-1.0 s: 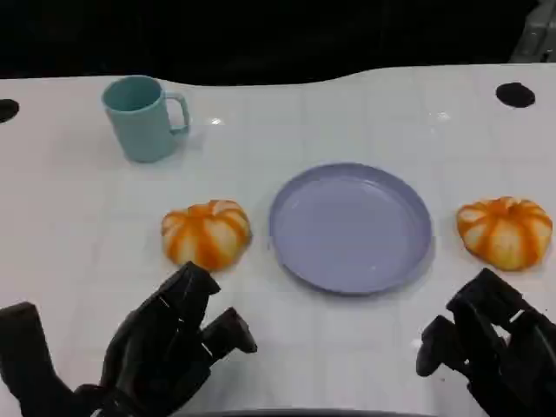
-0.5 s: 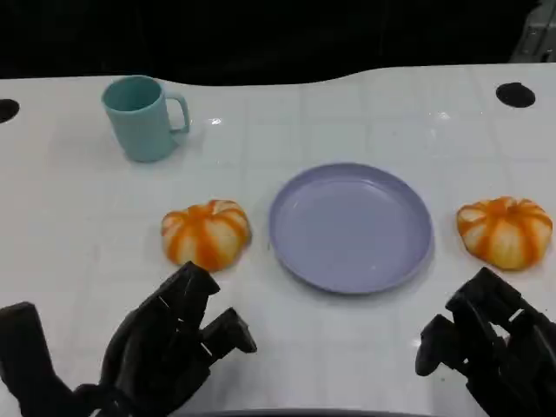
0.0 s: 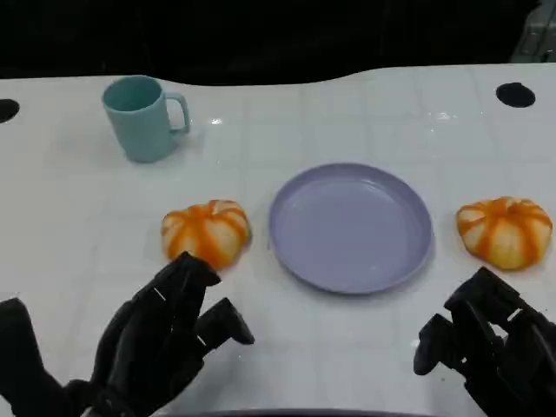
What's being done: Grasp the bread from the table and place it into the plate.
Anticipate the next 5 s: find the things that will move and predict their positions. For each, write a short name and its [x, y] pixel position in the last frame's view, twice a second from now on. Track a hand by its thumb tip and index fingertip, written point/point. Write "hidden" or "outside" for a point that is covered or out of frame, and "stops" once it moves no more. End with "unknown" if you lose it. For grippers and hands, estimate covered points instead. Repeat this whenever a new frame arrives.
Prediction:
orange striped bread bun: [206, 235] [206, 235] [206, 235] [206, 235] [206, 235] [206, 235] [206, 233] [205, 230] [233, 219] [279, 202] [326, 184]
left robot hand: [250, 341]/[217, 280] [239, 295]/[250, 214] [228, 278]/[248, 166] [198, 267]/[244, 171] [196, 263]/[229, 190] [198, 260]/[229, 196] [197, 258]/[228, 201] [194, 255]/[225, 204] [218, 245]/[251, 197] [261, 229]/[295, 182] [303, 213]/[339, 168]
right robot hand: [420, 371]/[447, 306] [416, 363]/[443, 299] [413, 362]/[440, 298] [414, 362]/[440, 298] [414, 362]/[440, 298] [417, 364]/[444, 300] [420, 366]/[447, 301] [423, 368]/[451, 303] [424, 369]/[451, 304] [422, 370]/[449, 305] [420, 371]/[447, 306]

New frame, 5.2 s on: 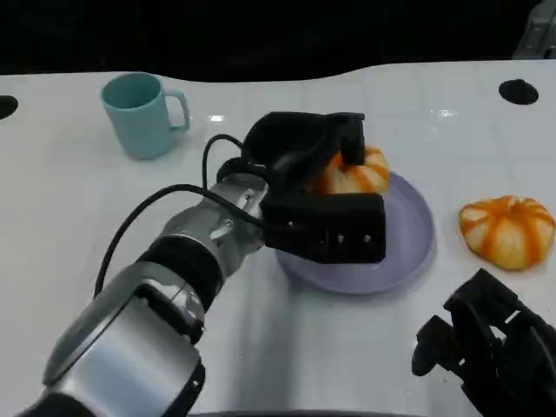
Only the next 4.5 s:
orange striped bread bun: [344, 177] [352, 209] [348, 221] [357, 240] stops
left robot hand: [320, 207]/[356, 162] [333, 235]/[372, 186] [332, 239]/[370, 186] [342, 241]/[375, 180] [358, 199]/[367, 129] [325, 196]/[323, 133] [283, 249]/[261, 188] [258, 311]/[223, 250] [255, 341]/[216, 280] [259, 347]/[220, 286]
right robot hand: [419, 372]/[447, 307] [413, 377]/[441, 312] [410, 379]/[438, 313] [412, 378]/[439, 312] [415, 371]/[444, 305] [415, 371]/[443, 305] [415, 370]/[443, 304] [417, 371]/[444, 304] [421, 373]/[448, 307] [428, 376]/[454, 310]

